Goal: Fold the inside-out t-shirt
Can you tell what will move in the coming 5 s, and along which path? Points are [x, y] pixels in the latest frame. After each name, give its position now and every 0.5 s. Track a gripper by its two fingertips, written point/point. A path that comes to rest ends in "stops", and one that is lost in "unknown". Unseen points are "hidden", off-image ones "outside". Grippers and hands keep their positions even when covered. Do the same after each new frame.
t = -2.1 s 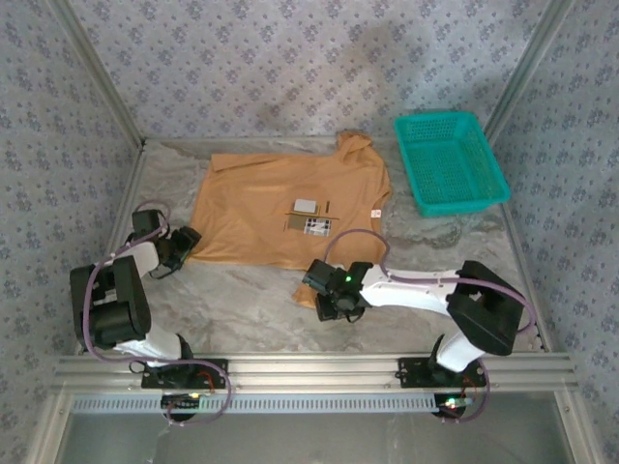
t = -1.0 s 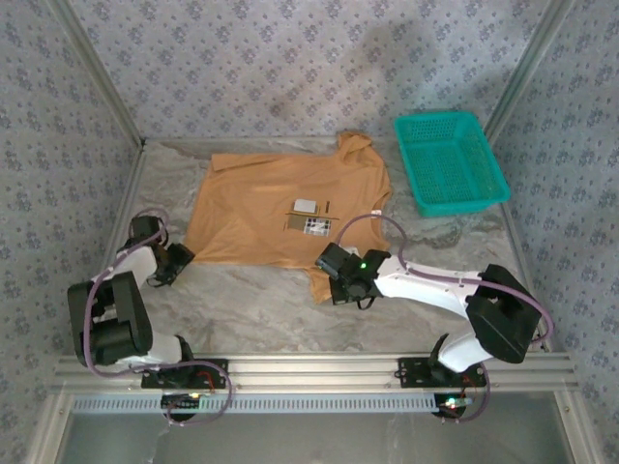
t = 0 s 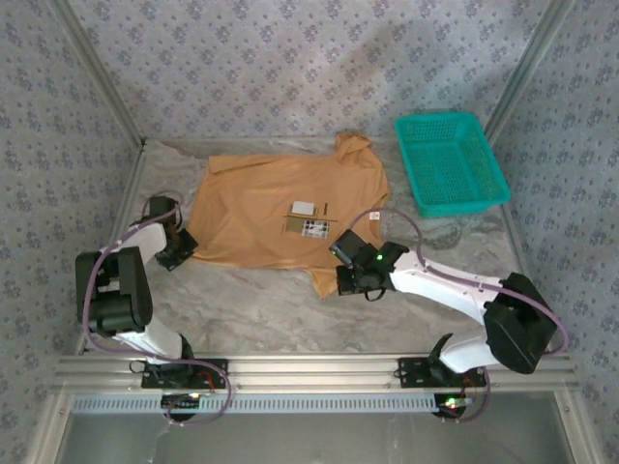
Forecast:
orange t-shirt: [296, 214] [298, 193] [259, 190] [265, 214] [284, 243] [295, 260] [295, 260] [295, 260] [295, 259] [294, 256] [287, 243]
robot's left gripper: [185, 256]/[185, 256] [172, 213]/[172, 213] [125, 151]/[125, 151] [92, 128]/[92, 128] [180, 161]/[180, 161] [184, 189]/[205, 175] [226, 231]/[245, 217] [225, 232]/[244, 219] [225, 243]/[245, 231] [221, 225]/[240, 211] [216, 196]/[231, 182]
robot's right gripper: [349, 283]/[349, 283] [366, 235]/[366, 235] [376, 159]/[376, 159] [422, 136]/[422, 136] [370, 132]/[370, 132] [341, 168]/[363, 174] [331, 164]/[346, 168] [339, 171]/[339, 171] [320, 141]/[339, 145] [336, 180]/[352, 184] [347, 164]/[357, 168]

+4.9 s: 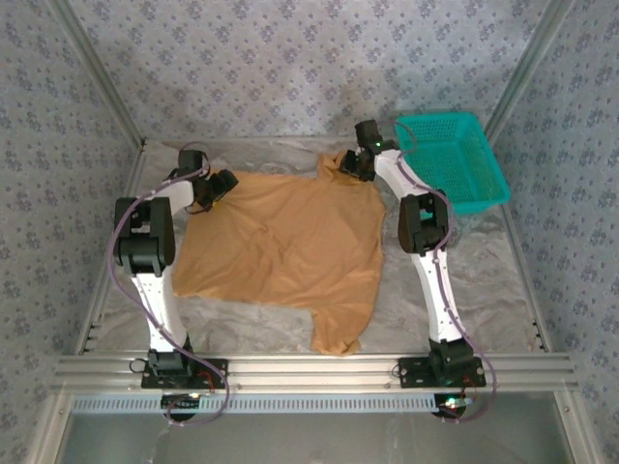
orange t-shirt: [288, 245] [282, 235] [282, 235] [282, 235] [284, 231] [291, 216] [292, 216] [292, 216] [292, 216] [292, 218] [294, 224]
robot's left gripper: [218, 200]/[233, 185] [207, 198]/[222, 182] [173, 241]/[193, 223] [182, 258]/[202, 239] [189, 233]/[206, 215] [184, 226]/[201, 208] [173, 265]/[185, 249] [186, 260]/[186, 260] [185, 257]/[185, 257] [181, 253]/[181, 253] [186, 262]/[186, 262]
robot's right gripper: [345, 170]/[355, 174] [351, 149]/[367, 156] [338, 218]/[355, 219] [350, 218]/[367, 222] [344, 180]/[358, 185] [356, 157]/[368, 164] [345, 200]/[355, 202] [358, 297]/[368, 296] [350, 311]/[364, 311] [370, 309]/[370, 309] [389, 291]/[389, 291]

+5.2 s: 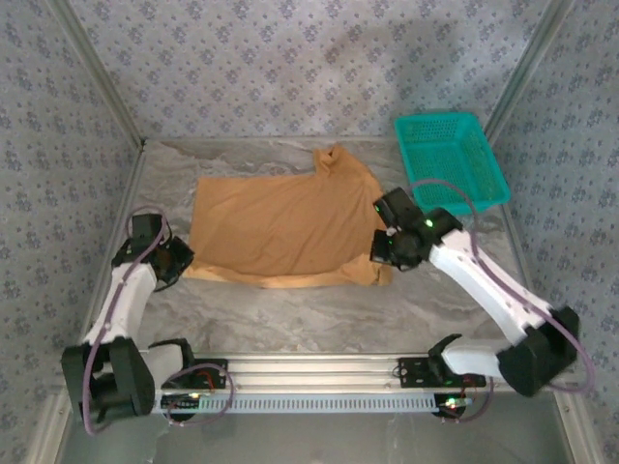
orange t-shirt: [295, 226] [295, 220] [295, 217] [295, 217] [295, 216] [295, 216] [295, 216] [292, 226] [287, 243] stops
robot's left gripper: [187, 260]/[187, 260] [186, 236]/[186, 236] [190, 226]/[190, 226] [184, 224]/[201, 211] [197, 231]/[213, 220] [197, 229]/[212, 218] [205, 186]/[220, 175] [210, 212]/[222, 200] [203, 235]/[217, 222] [190, 205]/[204, 197] [187, 209]/[201, 200]
robot's right gripper: [383, 257]/[383, 257] [374, 220]/[375, 220] [371, 204]/[371, 204] [356, 213]/[369, 215] [352, 232]/[353, 233] [335, 198]/[335, 198] [327, 169]/[343, 176] [339, 183]/[352, 191] [337, 210]/[352, 216] [337, 175]/[352, 179] [340, 176]/[347, 178]

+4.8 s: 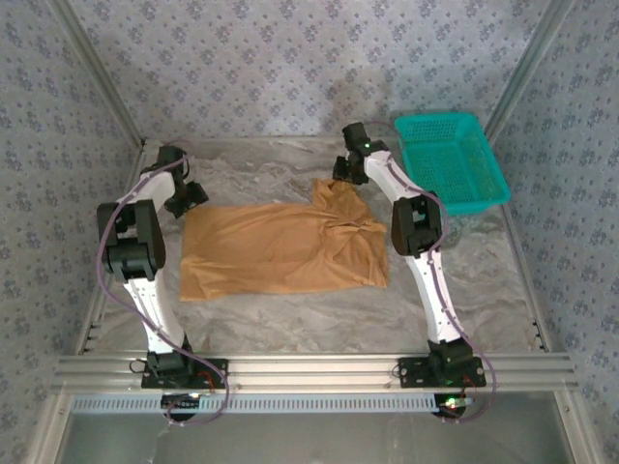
orange t-shirt: [284, 246] [284, 246] [289, 238] [293, 230] [292, 237] [290, 243] [289, 248] stops
robot's left gripper: [186, 211]/[201, 202] [195, 208]/[196, 207] [196, 198]/[196, 198] [193, 193]/[193, 193] [188, 214]/[188, 214] [184, 239]/[191, 234] [179, 221]/[193, 213] [182, 226]/[194, 219] [185, 227]/[197, 219] [200, 225]/[211, 218] [198, 234]/[209, 226]
robot's right gripper: [338, 177]/[349, 179] [341, 176]/[341, 176] [343, 155]/[343, 155] [341, 134]/[341, 134] [352, 186]/[352, 186] [363, 237]/[371, 238] [334, 224]/[352, 223] [341, 235]/[341, 235] [326, 267]/[337, 268] [336, 217]/[356, 223] [333, 268]/[355, 269]

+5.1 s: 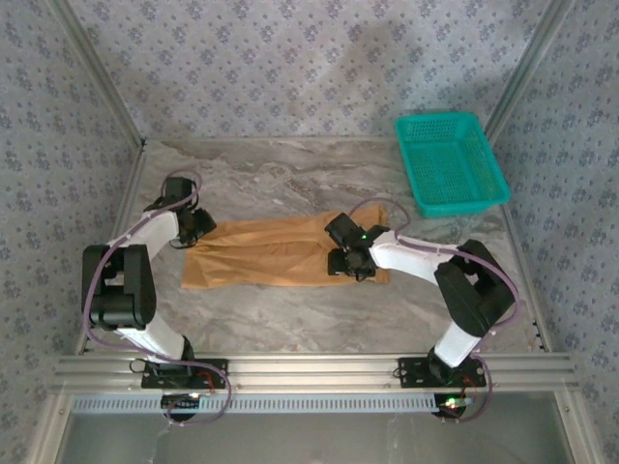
orange t-shirt: [289, 249] [289, 249] [289, 249] [297, 250] [304, 250] [311, 250] [295, 250] [274, 250] [265, 251] stops
robot's left gripper: [198, 234]/[209, 226] [196, 236]/[207, 228] [190, 242]/[200, 232] [190, 242]/[200, 232] [194, 247]/[204, 237] [208, 238]/[218, 228] [187, 230]/[196, 219] [181, 230]/[189, 218] [179, 235]/[187, 223] [177, 240]/[184, 228] [237, 232]/[248, 225]
robot's right gripper: [336, 268]/[360, 268] [361, 240]/[392, 245] [357, 242]/[386, 243] [359, 240]/[382, 240] [373, 241]/[373, 241] [389, 239]/[389, 239] [348, 219]/[349, 219] [301, 217]/[301, 217] [256, 224]/[257, 224] [230, 240]/[251, 232] [303, 225]/[303, 225]

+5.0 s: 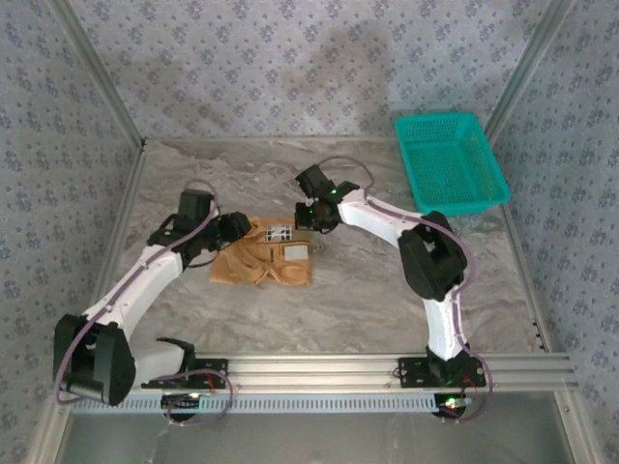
orange t-shirt: [262, 251] [262, 251] [262, 250] [261, 248] [271, 255] [278, 261] [285, 263] [285, 274] [287, 274] [289, 271] [292, 271]
robot's left gripper: [235, 232]/[247, 225] [269, 242]/[277, 236] [220, 220]/[227, 213] [241, 221]/[250, 215] [236, 245]/[247, 238] [232, 234]/[244, 227] [252, 260]/[264, 254] [243, 224]/[256, 220] [226, 239]/[238, 234] [227, 244]/[239, 237] [244, 242]/[255, 236]
robot's right gripper: [303, 224]/[303, 224] [299, 242]/[299, 242] [298, 242]/[298, 242] [295, 237]/[295, 237] [309, 250]/[310, 250] [308, 258]/[311, 259] [308, 261]/[309, 261] [309, 271]/[326, 270] [309, 236]/[329, 234] [315, 237]/[318, 236] [319, 238]/[320, 237]

